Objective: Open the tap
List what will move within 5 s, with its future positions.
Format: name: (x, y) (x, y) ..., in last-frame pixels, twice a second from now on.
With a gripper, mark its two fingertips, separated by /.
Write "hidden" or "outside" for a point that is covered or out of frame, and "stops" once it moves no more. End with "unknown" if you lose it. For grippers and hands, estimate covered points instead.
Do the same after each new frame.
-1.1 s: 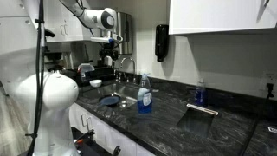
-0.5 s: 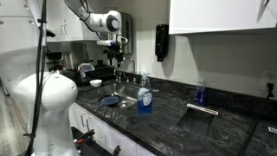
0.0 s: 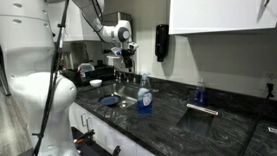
gripper: (131, 71)/(127, 68) (140, 73)/(140, 68) (141, 73)/(141, 68) (143, 76)/(144, 72) (145, 78)/(147, 73) (147, 80)/(150, 75) (148, 81)/(150, 76) (148, 83)/(151, 78) (147, 82)/(150, 79) (145, 82)/(148, 80) (144, 80)/(148, 77)

